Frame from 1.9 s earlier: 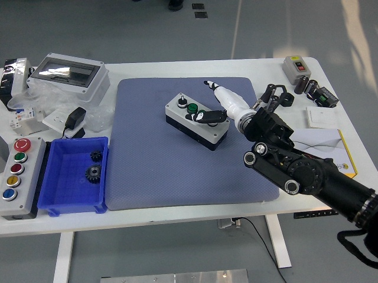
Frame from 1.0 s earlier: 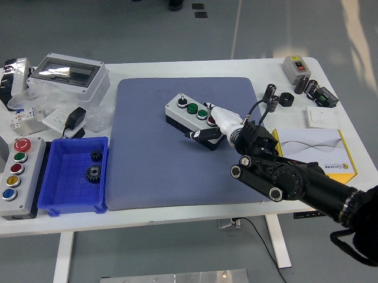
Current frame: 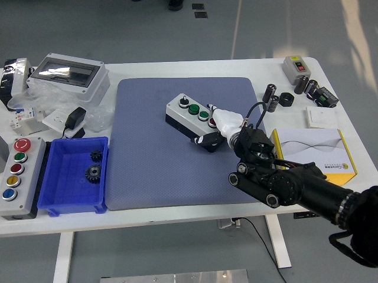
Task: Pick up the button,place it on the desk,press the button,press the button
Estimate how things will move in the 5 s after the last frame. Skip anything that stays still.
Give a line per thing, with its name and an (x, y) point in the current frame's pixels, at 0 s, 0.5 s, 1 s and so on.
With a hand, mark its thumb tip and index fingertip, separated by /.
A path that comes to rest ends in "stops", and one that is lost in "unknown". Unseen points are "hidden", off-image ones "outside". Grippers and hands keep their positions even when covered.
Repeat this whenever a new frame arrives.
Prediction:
grey four-button control box: (197, 122) (196, 122) (189, 113) (179, 132) (183, 147) (187, 152) (188, 153) (188, 153) (187, 153) (188, 152) (188, 150)
white and black robot hand: (191, 140)/(208, 106) (194, 139)/(209, 107) (189, 130)/(204, 98) (183, 149)/(189, 114) (189, 164)/(192, 127) (192, 169)/(196, 132) (193, 169)/(197, 134) (195, 168)/(196, 133) (200, 167)/(194, 133) (200, 166)/(194, 132) (201, 164)/(194, 130)

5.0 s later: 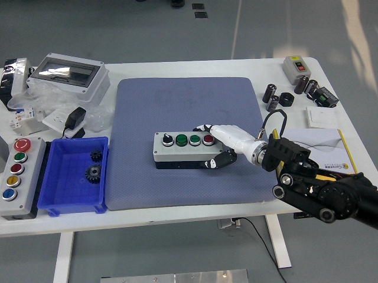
white and black robot hand: (201, 164)/(194, 130) (204, 162)/(196, 125) (204, 159)/(196, 123) (207, 152)/(199, 117) (215, 135)/(207, 96) (219, 128)/(212, 94) (223, 126)/(213, 112) (217, 132)/(205, 124) (212, 140)/(200, 133) (210, 142)/(200, 137) (212, 139)/(200, 133)

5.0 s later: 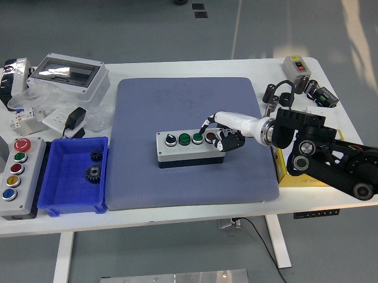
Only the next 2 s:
white and black robot hand: (212, 139)/(200, 133) (222, 103)/(210, 94) (264, 90)/(263, 74) (291, 110)/(288, 84) (312, 94)/(312, 82)

